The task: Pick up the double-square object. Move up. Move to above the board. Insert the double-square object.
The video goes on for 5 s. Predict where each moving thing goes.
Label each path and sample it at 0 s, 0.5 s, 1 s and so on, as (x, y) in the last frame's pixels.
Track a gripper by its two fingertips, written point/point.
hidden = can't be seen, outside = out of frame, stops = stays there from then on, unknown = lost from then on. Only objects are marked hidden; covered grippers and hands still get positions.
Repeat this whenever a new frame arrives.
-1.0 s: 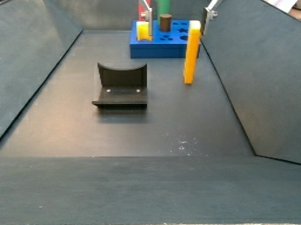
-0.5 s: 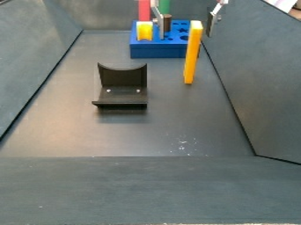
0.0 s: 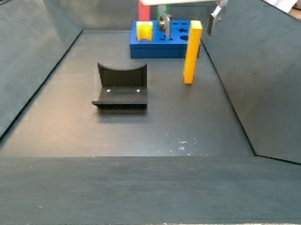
orange double-square peg: (192, 52) (192, 52) (192, 52) (193, 52) (198, 52) (198, 45) (199, 37) (202, 24) (209, 7) (213, 2) hidden
gripper: (171, 38)/(207, 35) (177, 39)/(211, 36) (180, 46)/(212, 44) (181, 42)/(213, 41) (190, 41)/(205, 41) (189, 40)/(203, 40) (190, 29)/(205, 29) (195, 10)/(210, 10) outside outside outside

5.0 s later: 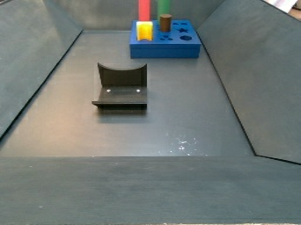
orange double-square peg: hidden hidden hidden hidden hidden (152, 1) (149, 3) (147, 6) (147, 8) (146, 10) (146, 14)
gripper: outside outside outside outside outside outside outside outside outside outside (147, 4)/(147, 7)

